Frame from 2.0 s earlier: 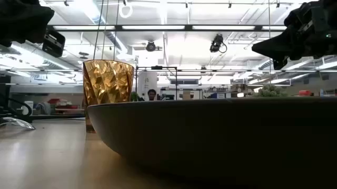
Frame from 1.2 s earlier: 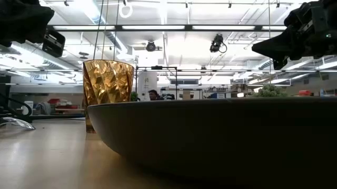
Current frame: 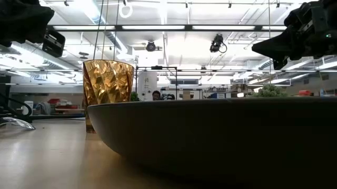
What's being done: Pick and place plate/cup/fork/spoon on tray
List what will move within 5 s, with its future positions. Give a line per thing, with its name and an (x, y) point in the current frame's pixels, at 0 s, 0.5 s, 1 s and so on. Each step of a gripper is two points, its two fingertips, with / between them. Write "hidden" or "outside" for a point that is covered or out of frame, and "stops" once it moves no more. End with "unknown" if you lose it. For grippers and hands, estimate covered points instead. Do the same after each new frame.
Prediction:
left gripper: (54, 12)/(52, 12) (54, 12)/(52, 12) (50, 6)/(50, 12) (68, 28)/(66, 28) (76, 43)/(73, 42) (83, 64)/(81, 57) (92, 65)/(94, 56) (109, 58)/(111, 49) (102, 65)/(113, 55) (110, 87)/(110, 81) (111, 90)/(108, 89)

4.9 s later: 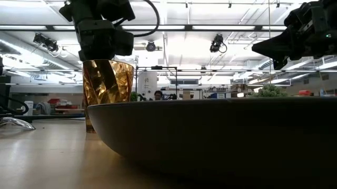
amber textured cup: (108, 96) (104, 95) (139, 93) (174, 92) (197, 95) (197, 102) (194, 104) (195, 106) (195, 106) (195, 106) (201, 106)
left gripper: (112, 90)/(108, 88) (107, 93)/(106, 90) (138, 88)/(138, 86) (170, 84)/(171, 81) (191, 86)/(192, 84) (192, 95)/(193, 93) (191, 95)/(193, 93) (191, 93)/(197, 91) (179, 83)/(182, 82) (172, 112)/(174, 111) (182, 110)/(185, 109)

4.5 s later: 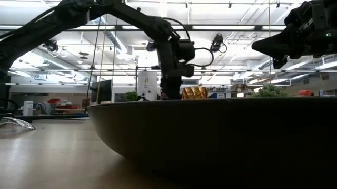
amber textured cup: (195, 106) (201, 106) (207, 106) (210, 106) (211, 106) (215, 106) (216, 106) (217, 106) (217, 106) (221, 106) (223, 106)
left gripper: (172, 112)/(174, 111) (182, 110)/(185, 109) (193, 108)/(195, 106) (199, 107)/(201, 105) (203, 103)/(205, 101) (208, 98)/(209, 96) (208, 99)/(209, 97) (207, 102)/(209, 100) (206, 104)/(208, 103) (209, 99)/(211, 98) (212, 98)/(214, 97)

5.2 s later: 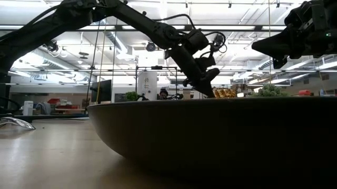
left gripper: (213, 98)/(215, 97) (214, 97)/(215, 95) (215, 96)/(216, 94) (214, 98)/(215, 96) (187, 89)/(189, 88) (159, 78)/(161, 77) (139, 79)/(143, 79) (140, 83)/(148, 80) (139, 99)/(155, 92) (130, 120)/(148, 114) (134, 123)/(144, 120)

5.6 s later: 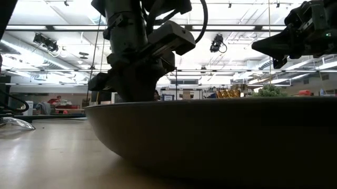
dark round plate: (235, 139) (259, 59) (246, 62) (224, 80) (204, 99) (201, 109) (207, 115) (210, 117) (213, 117) (215, 117) (227, 117)
left gripper: (140, 126)/(146, 123) (160, 91)/(165, 82) (165, 83)/(169, 77) (163, 87)/(167, 82) (160, 100)/(164, 95) (162, 109)/(165, 105) (166, 115)/(169, 112) (169, 116)/(174, 113) (171, 115)/(177, 112) (171, 114)/(178, 111) (179, 110)/(183, 106)

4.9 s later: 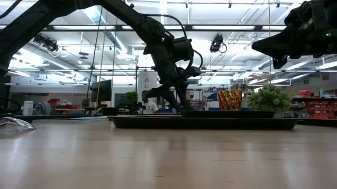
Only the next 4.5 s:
left gripper: (181, 112)/(185, 107) (167, 102)/(174, 101) (111, 92)/(114, 91) (55, 90)/(59, 89) (10, 101)/(14, 99) (5, 112)/(8, 110) (0, 121)/(3, 119) (0, 121)/(2, 119) stops

